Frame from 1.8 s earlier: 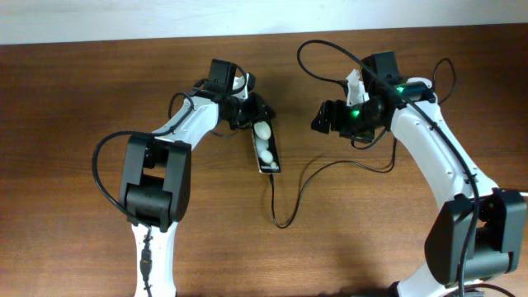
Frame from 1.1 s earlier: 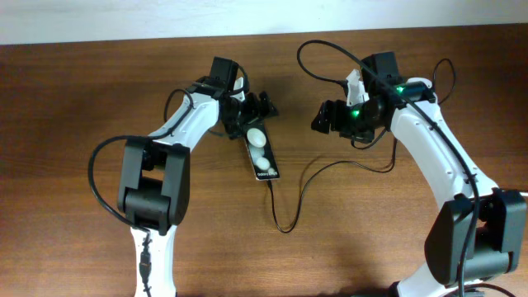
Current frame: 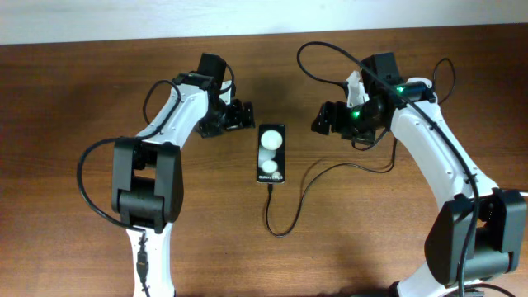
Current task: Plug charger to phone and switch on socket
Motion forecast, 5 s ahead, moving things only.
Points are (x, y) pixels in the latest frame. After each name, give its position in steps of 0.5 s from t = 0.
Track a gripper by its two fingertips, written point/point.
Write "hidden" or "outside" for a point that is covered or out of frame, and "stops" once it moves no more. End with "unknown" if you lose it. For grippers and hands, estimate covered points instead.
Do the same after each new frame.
robot's left gripper: (224, 133)/(256, 124) (221, 101)/(259, 109) stops
robot's right gripper: (314, 127)/(341, 134) (319, 125)/(352, 134) (436, 70)/(464, 91) (434, 102)/(459, 120) (410, 97)/(434, 108) (407, 98)/(432, 109) (406, 97)/(431, 108) (404, 100)/(429, 113) (427, 91)/(458, 106) (460, 74)/(504, 91) (454, 74)/(501, 89)

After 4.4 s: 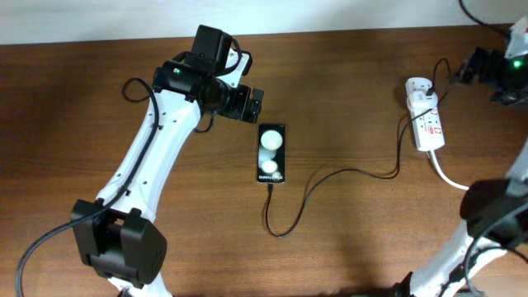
robot's left gripper: (220, 101)/(258, 109) (220, 101)/(258, 109) (220, 101)/(258, 110) (185, 109)/(230, 118) (133, 159)/(181, 159) (129, 191)/(173, 186) stops
robot's right gripper: (451, 80)/(489, 97) (454, 74)/(501, 89) (454, 74)/(501, 89) (454, 75)/(501, 90) (454, 75)/(501, 90) (454, 75)/(501, 90) (454, 75)/(501, 90) (454, 75)/(501, 90) (428, 82)/(466, 95) (380, 90)/(424, 78) (373, 144)/(420, 130)

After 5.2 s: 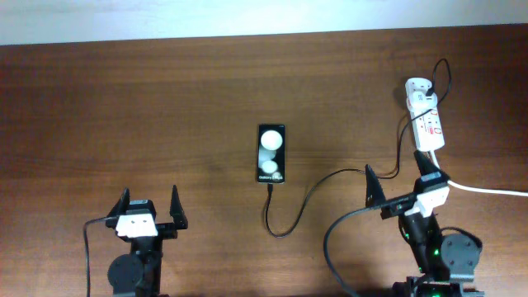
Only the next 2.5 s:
robot's right gripper: (369, 164)/(415, 151) (371, 175)/(415, 169) (378, 176)/(420, 178) (375, 178)/(418, 176) stops

